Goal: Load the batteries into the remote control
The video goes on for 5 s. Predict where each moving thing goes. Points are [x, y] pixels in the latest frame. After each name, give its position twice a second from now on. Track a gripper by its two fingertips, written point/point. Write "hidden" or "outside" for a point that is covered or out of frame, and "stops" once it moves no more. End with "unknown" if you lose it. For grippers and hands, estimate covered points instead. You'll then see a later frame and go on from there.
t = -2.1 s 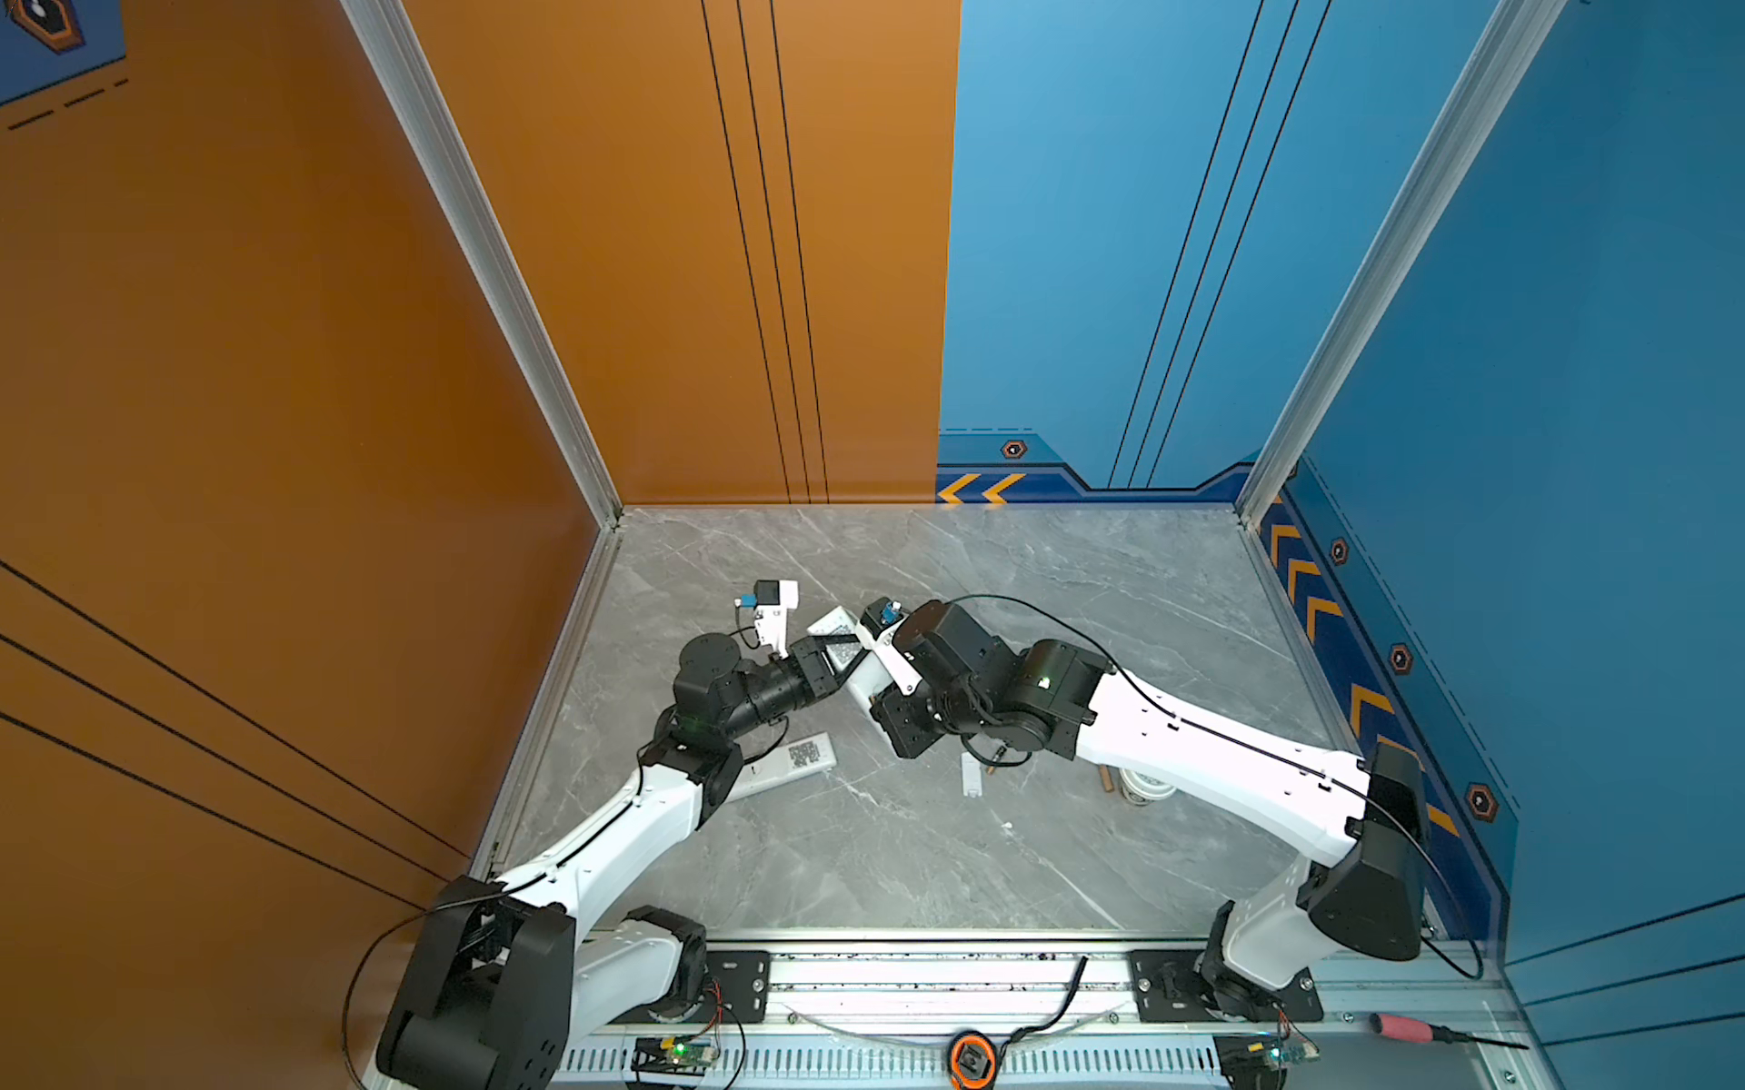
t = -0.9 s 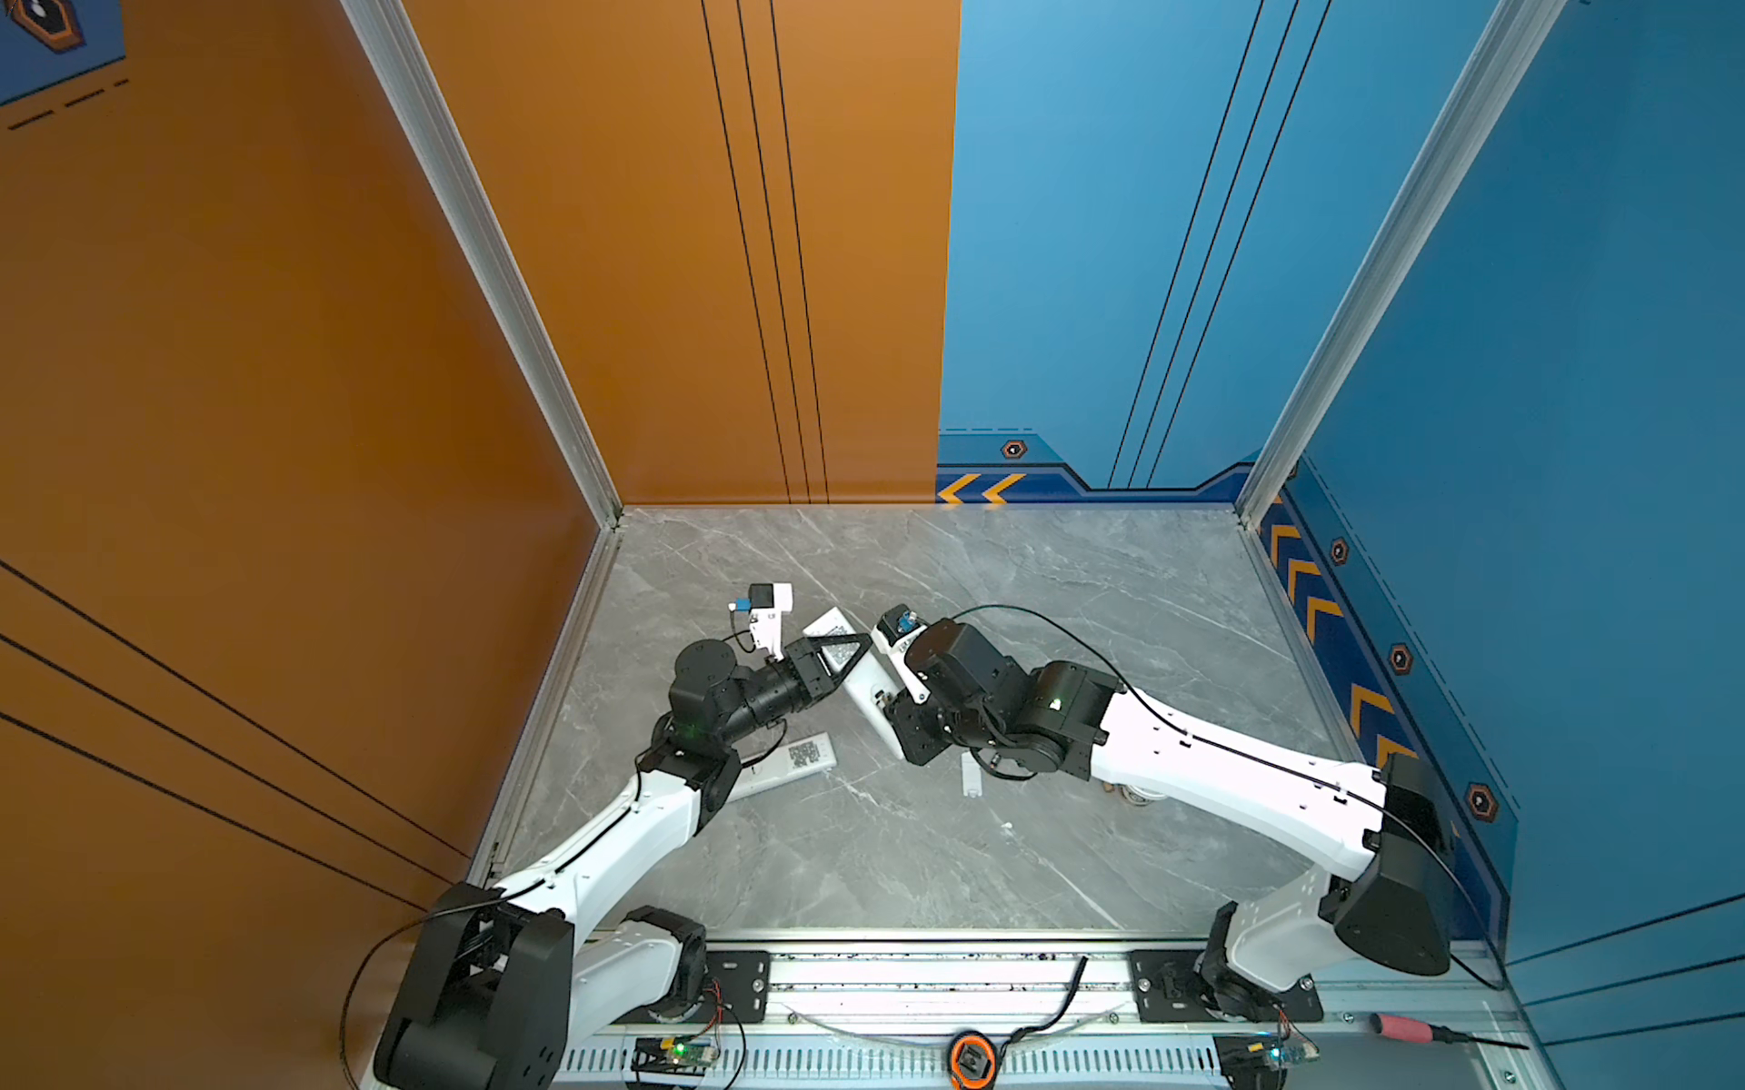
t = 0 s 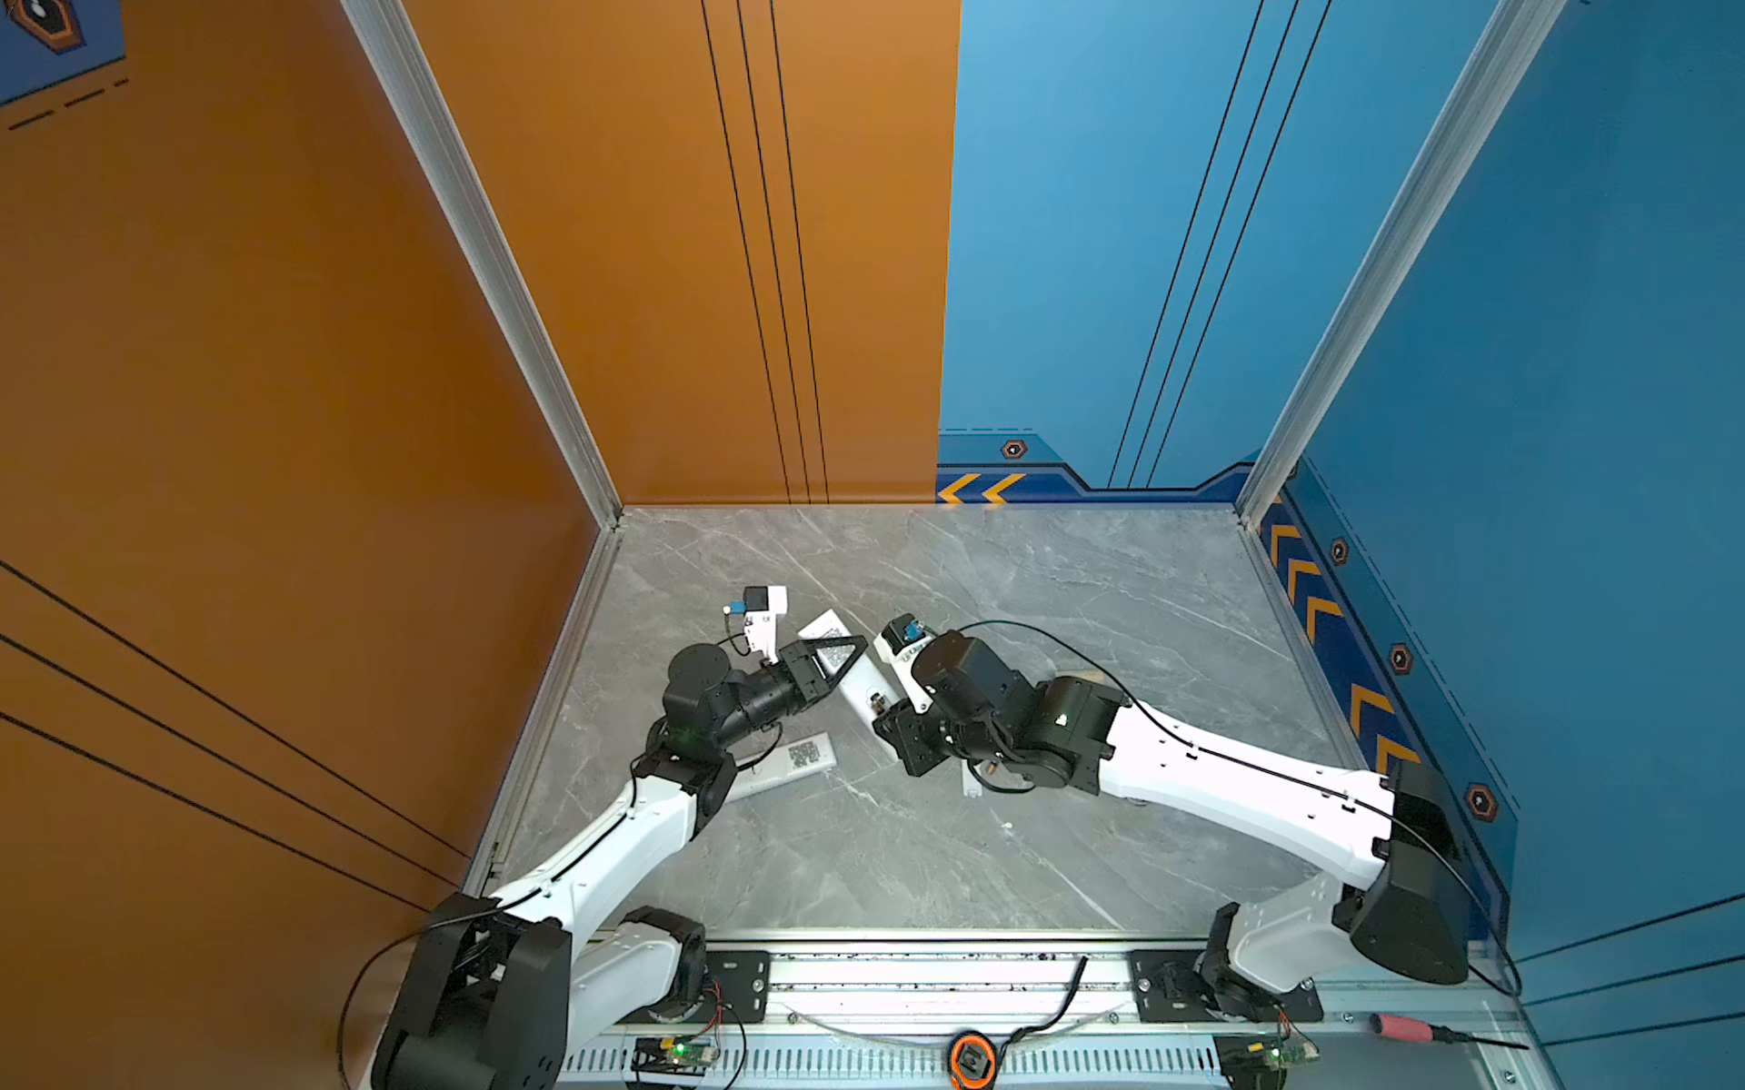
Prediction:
white remote control: [859, 684] [859, 687] [859, 687] [868, 700] [870, 710] [869, 712] [868, 713] [867, 714] [857, 718] [848, 722] [842, 733]
black battery: [881, 711] [881, 714] [883, 719] [886, 734] [886, 746] [886, 749] hidden hidden hidden [864, 758] [862, 768]
robot's left gripper: [862, 646]/[865, 643] [860, 646]/[864, 643] [862, 647]/[865, 644] [875, 657]/[877, 655] [876, 667]/[878, 665] [876, 669]/[879, 667] [876, 669]/[878, 667] [875, 671]/[878, 669] [872, 670]/[875, 668] [851, 681]/[855, 679] [847, 692]/[851, 689]
robot's right gripper: [879, 726]/[891, 718] [873, 734]/[893, 722] [901, 740]/[929, 714] [901, 728]/[911, 696] [883, 740]/[885, 712] [881, 741]/[881, 723] [878, 742]/[878, 731] [882, 742]/[882, 739] [883, 749]/[884, 731] [977, 686]/[1011, 653] [986, 742]/[1023, 732]

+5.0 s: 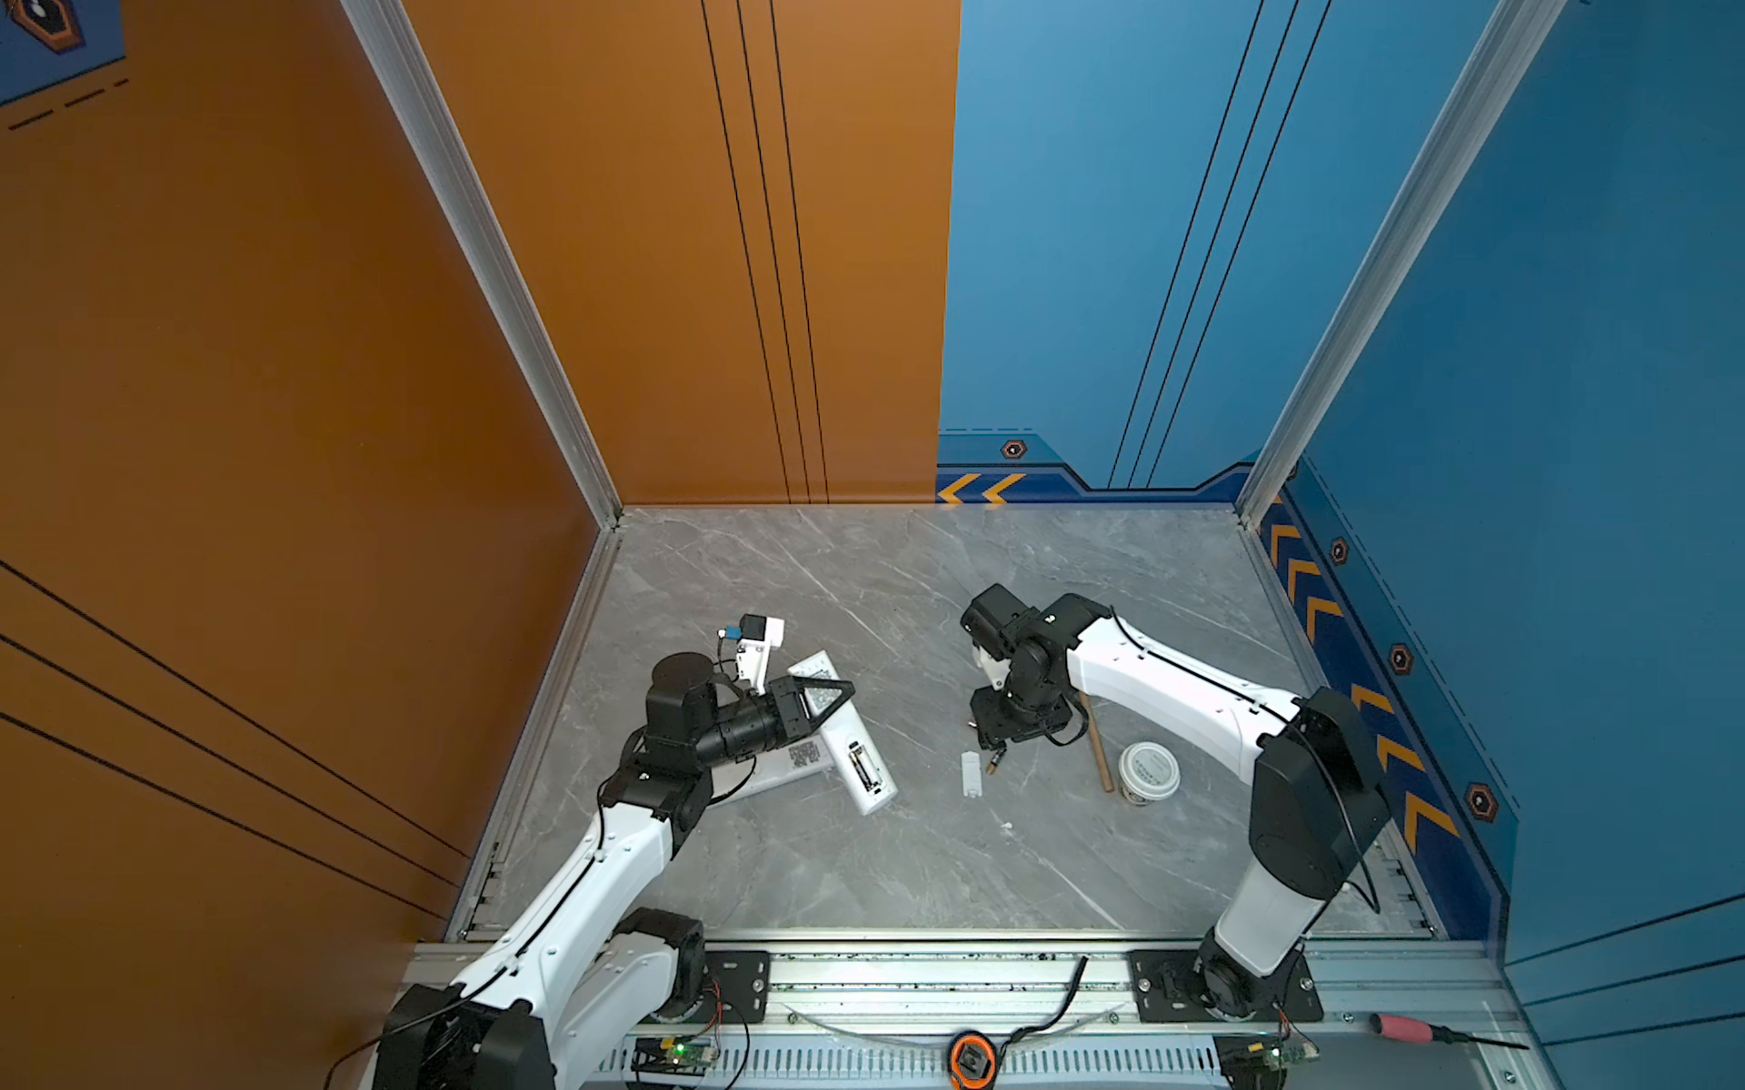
black battery: [995, 758] [995, 758] [995, 758] [993, 758] [990, 760] [997, 765] [1016, 782] [1028, 793] hidden hidden [1039, 777]
robot's right gripper: [986, 742]/[1023, 732] [965, 740]/[996, 733] [965, 756]/[997, 743] [967, 764]/[1003, 750] [954, 756]/[988, 735] [959, 768]/[993, 749] [976, 791]/[1011, 771] [1004, 799]/[1051, 790] [987, 815]/[1033, 818] [973, 783]/[1018, 774] [1023, 765]/[1057, 733]

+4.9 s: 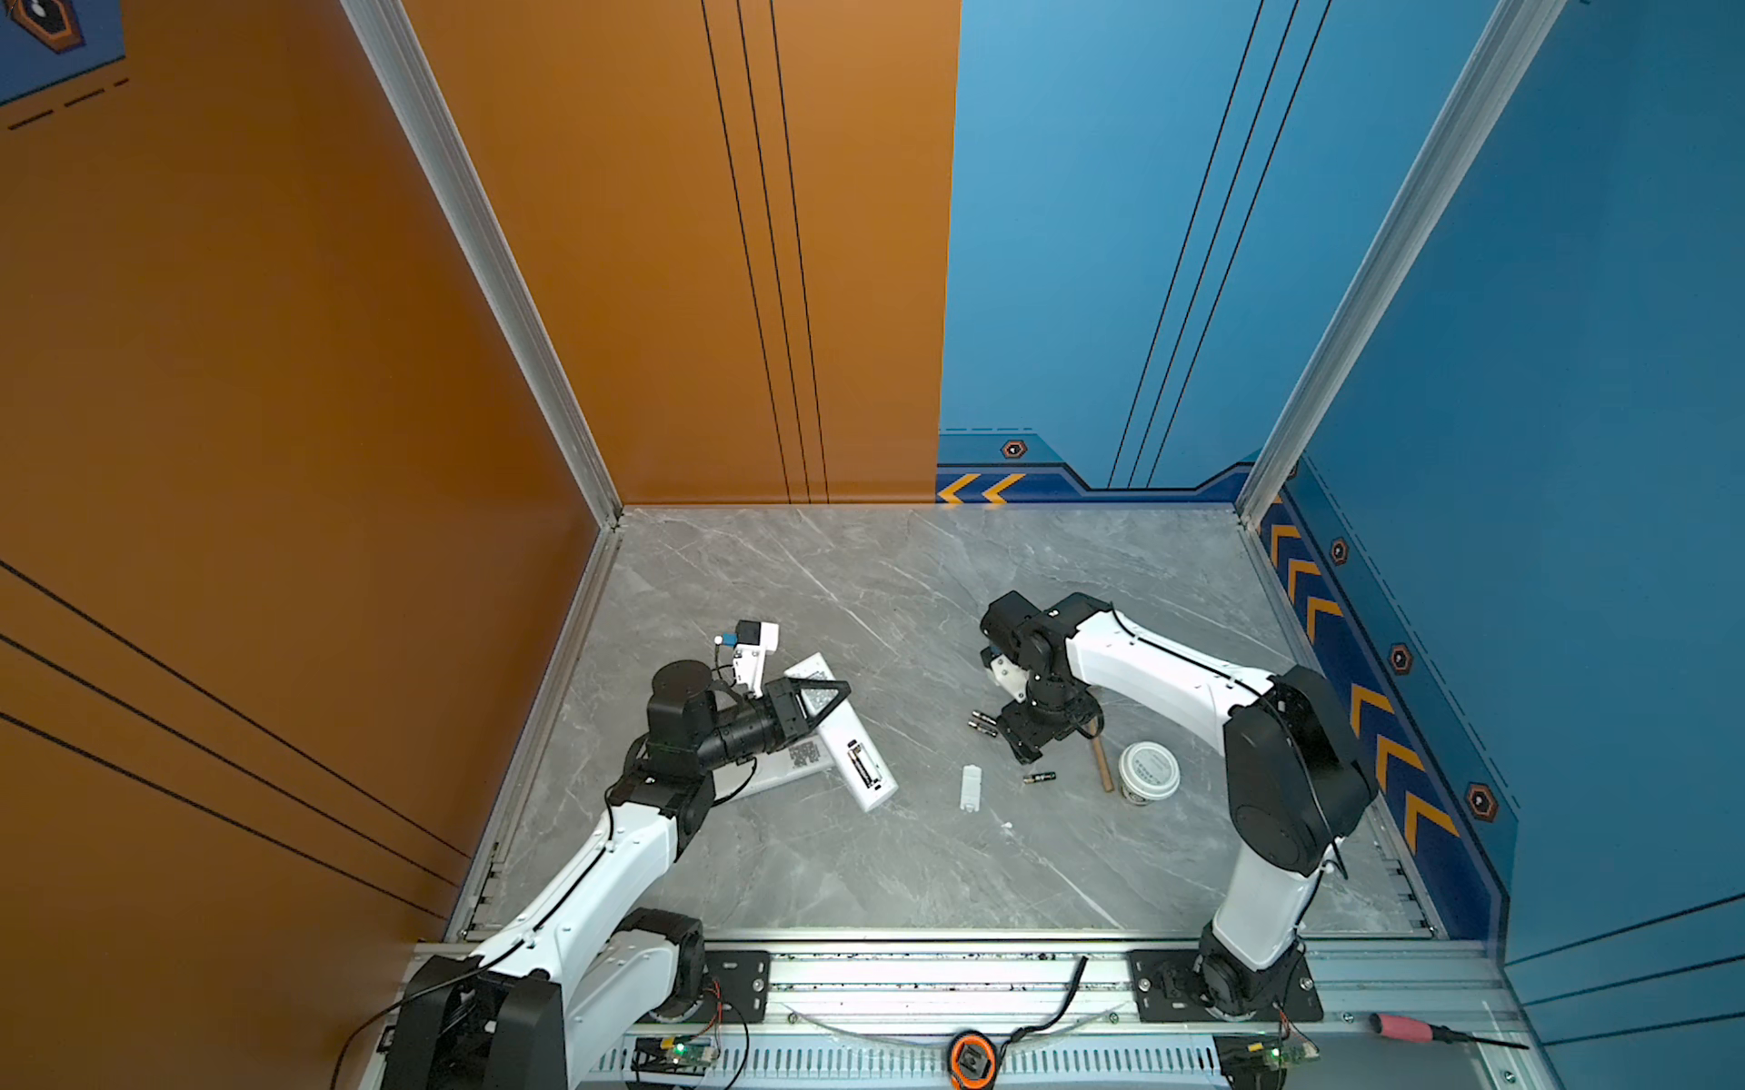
white remote control: [842, 733] [844, 731] [845, 730] [846, 730] [846, 732] [836, 748] [817, 783] [816, 783] [821, 774] stops
black battery: [859, 766] [862, 764] [864, 763] [865, 764] [865, 767] [853, 781] [835, 815] stops
black battery: [1039, 777] hidden hidden hidden hidden hidden hidden hidden [938, 788] stops
robot's left gripper: [843, 692]/[847, 689] [848, 692]/[852, 688] [848, 690]/[852, 687] [851, 692]/[854, 689] [852, 688]/[856, 685] [835, 711]/[840, 707] [811, 746]/[817, 741] [809, 746]/[815, 741] [822, 738]/[828, 734] stops
robot's right gripper: [1024, 757]/[1063, 729] [1030, 790]/[1051, 757] [1032, 783]/[1041, 766] [1041, 774]/[1041, 774] [981, 728]/[982, 728] [939, 759]/[940, 757] [940, 785]/[940, 784] [937, 794]/[944, 758] [978, 682]/[1007, 659] [971, 710]/[1003, 702] [975, 714]/[1005, 708]

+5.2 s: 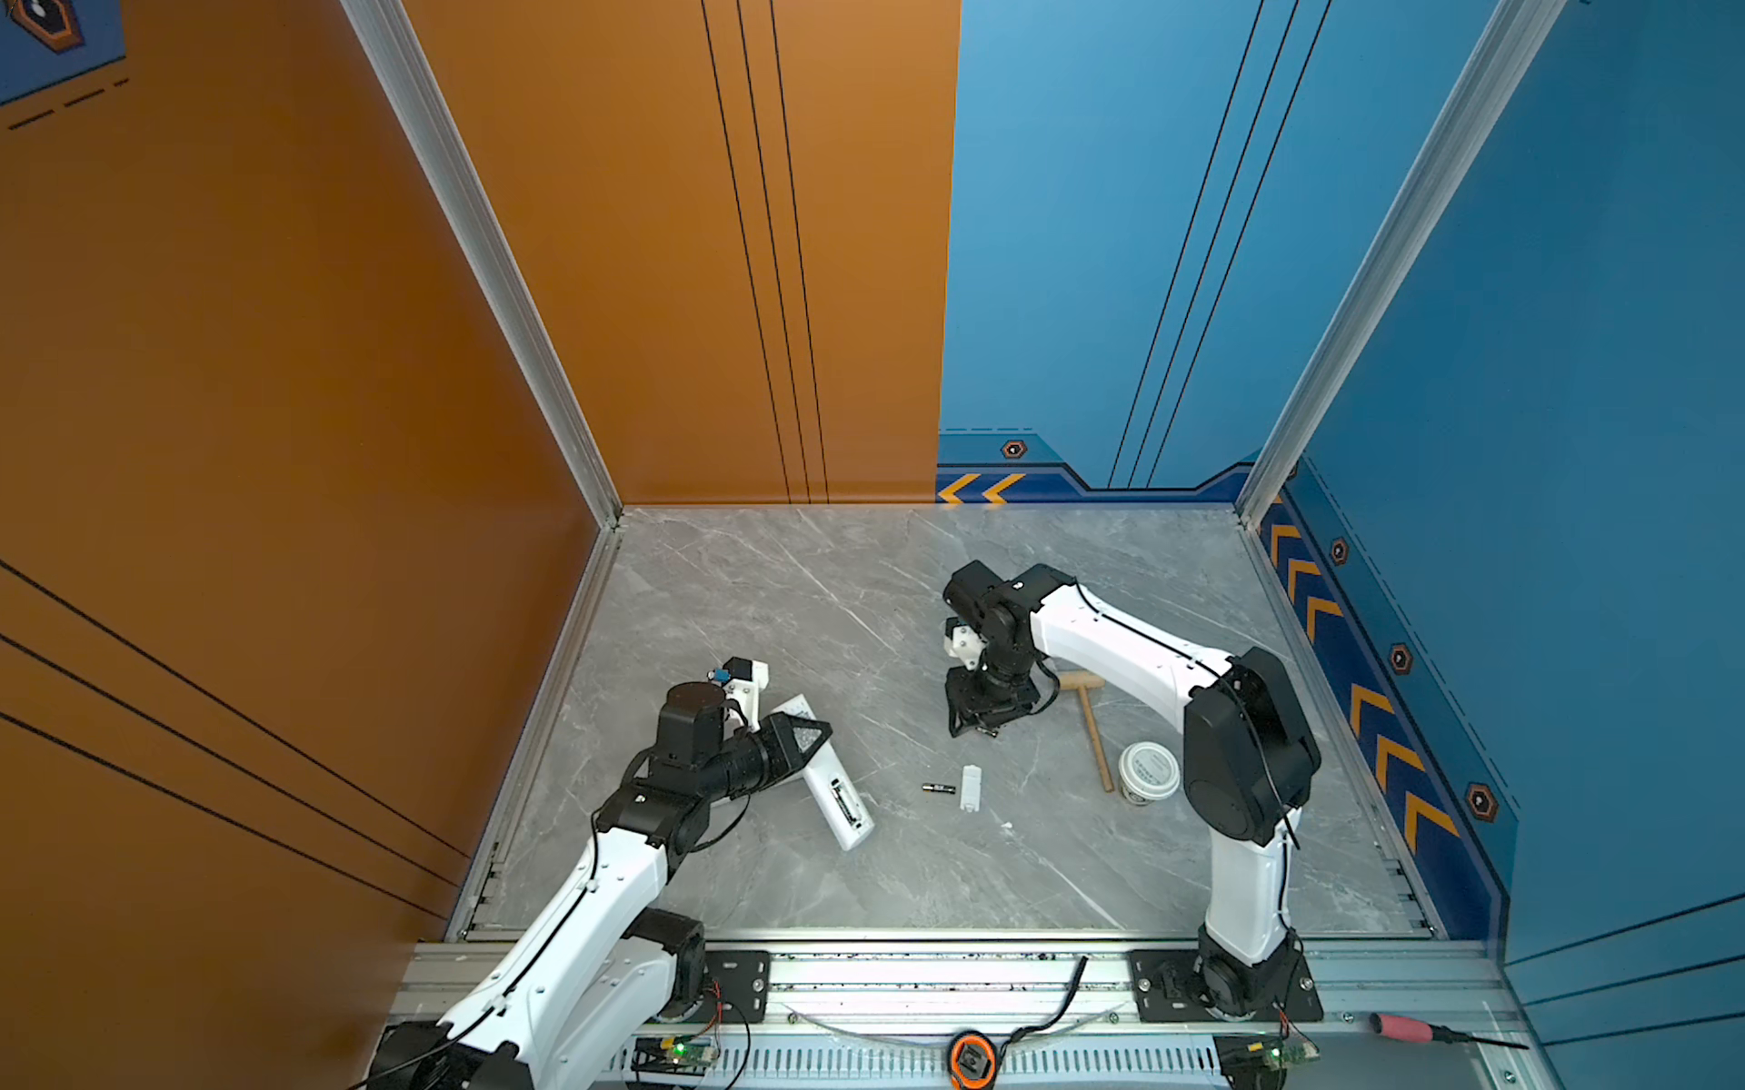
white remote control: [826, 771] [804, 773] [792, 764] [791, 747] [790, 744] [791, 744] [809, 744] [822, 737] [829, 729] stops
black battery: [842, 804] [818, 808] [808, 800] [810, 782] [809, 777] [810, 777] [827, 778] [840, 771] [848, 764] hidden hidden
robot's left gripper: [822, 734]/[829, 730] [794, 741]/[803, 738] [789, 720]/[798, 718] [790, 707]/[798, 706] [786, 703]/[794, 701] [785, 703]/[793, 701] [809, 706]/[816, 704] [830, 698]/[836, 696] [837, 686]/[842, 683] stops
robot's right gripper: [956, 732]/[987, 726] [933, 729]/[959, 751] [912, 758]/[933, 783] [922, 769]/[939, 789] [926, 782]/[941, 799] [932, 787]/[933, 788] [922, 758]/[923, 758] [894, 746]/[896, 745] [884, 770]/[885, 769] stops

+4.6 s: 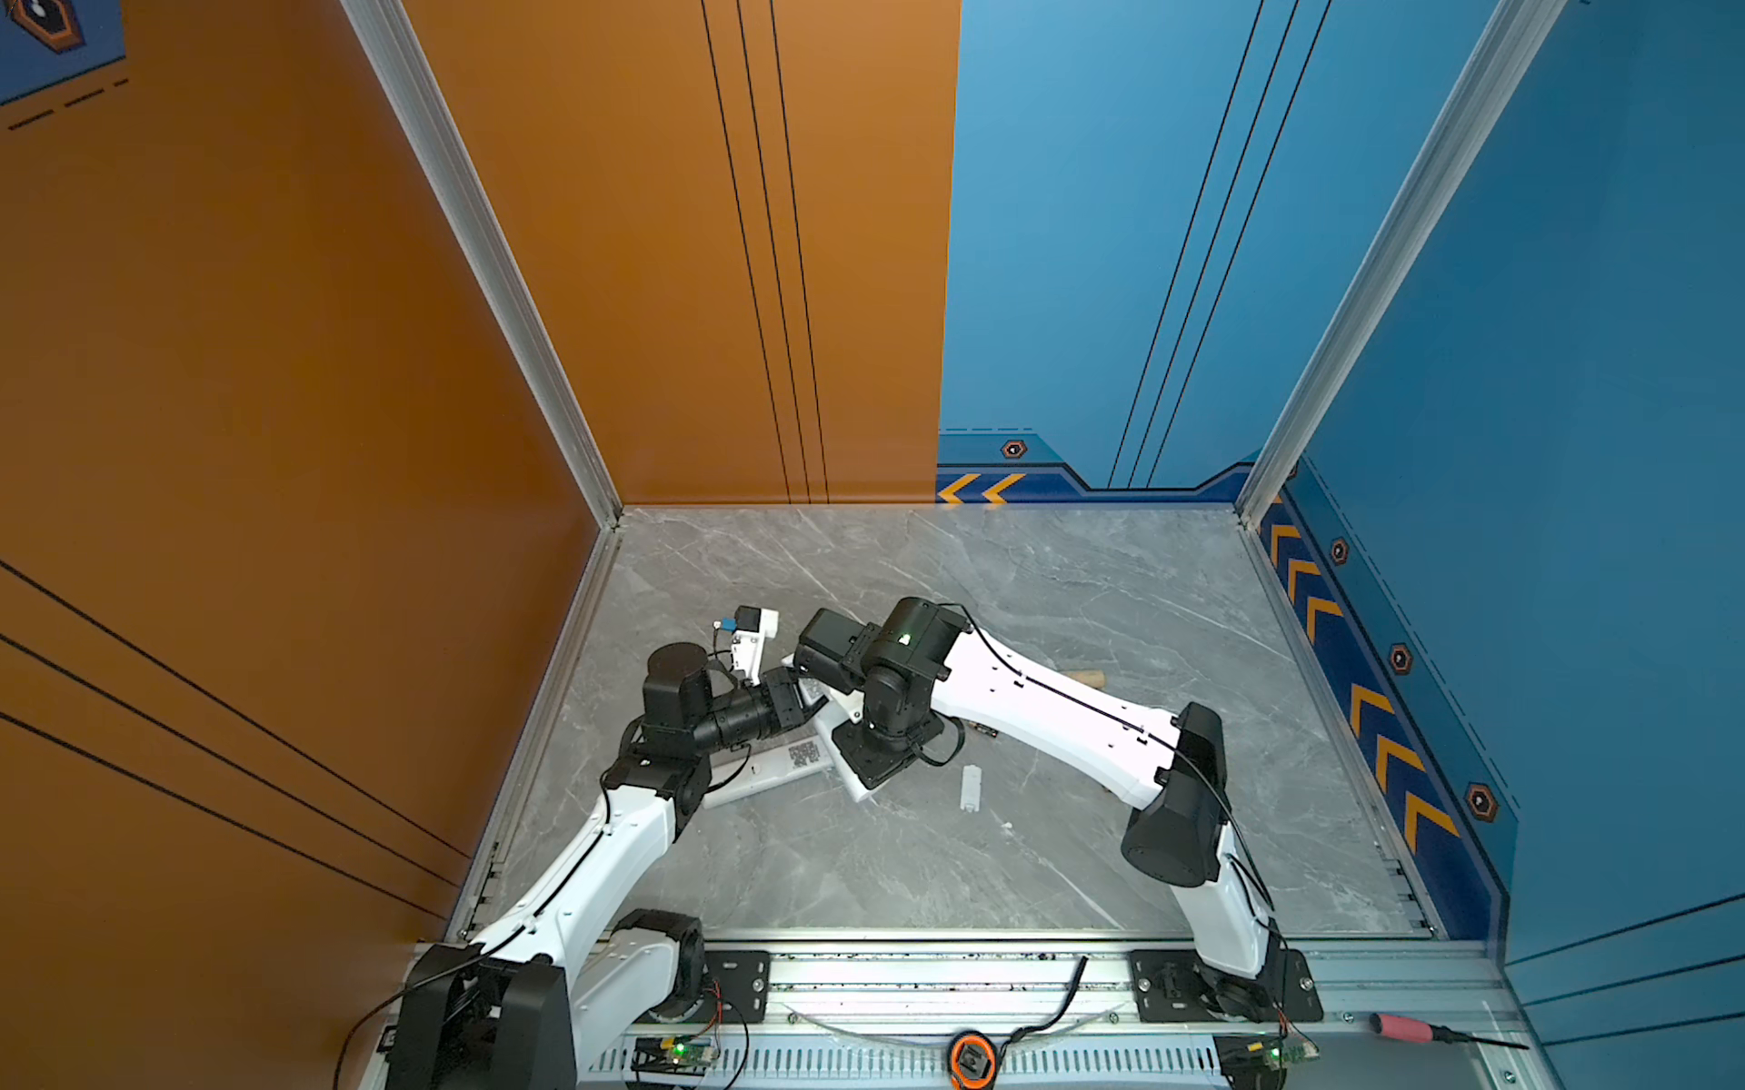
robot's right gripper: [879, 769]/[880, 768] [874, 768]/[878, 765] [873, 766]/[883, 760] [870, 766]/[882, 758] [865, 770]/[886, 756] [879, 764]/[900, 739] [886, 783]/[892, 756] stops

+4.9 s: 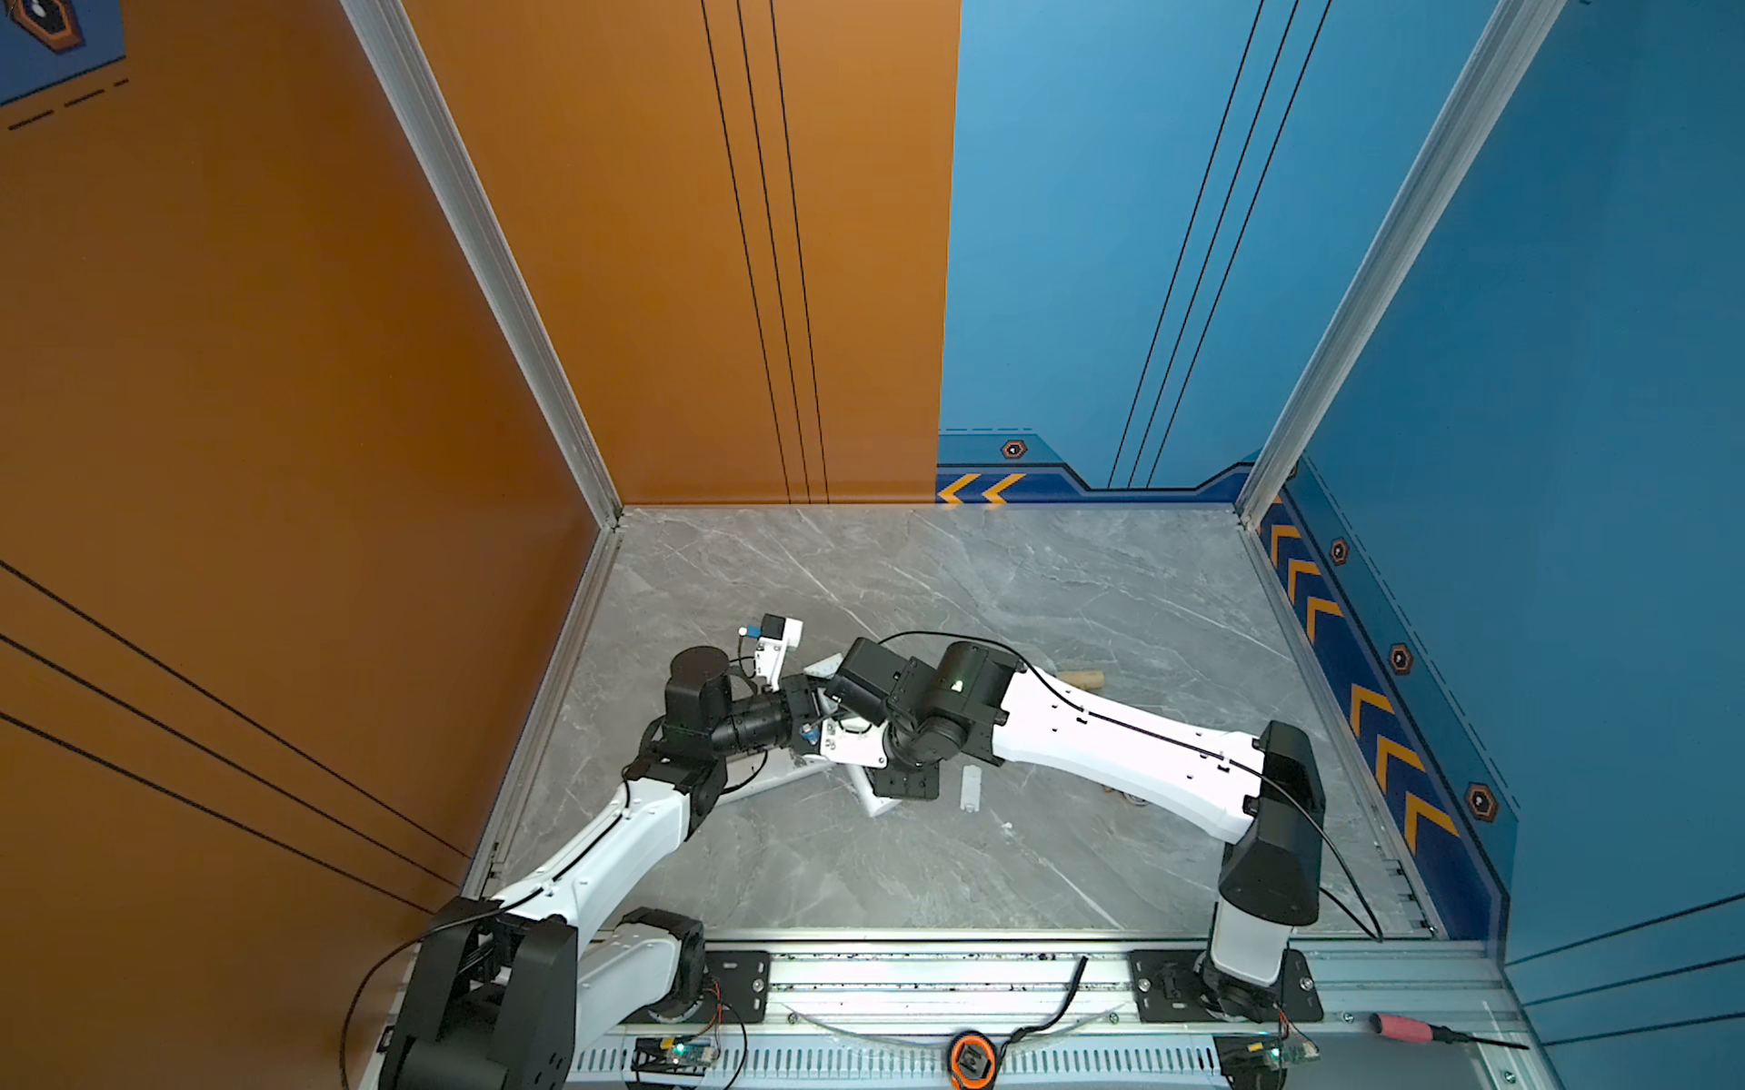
robot's right gripper: [885, 764]/[885, 763] [882, 765]/[882, 762] [886, 776]/[886, 773] [883, 772]/[883, 771] [897, 762]/[904, 742] [869, 758]/[870, 757] [870, 774]/[871, 773] [862, 776]/[881, 750] [963, 743]/[1012, 729] [953, 781]/[987, 773] [956, 796]/[978, 790]

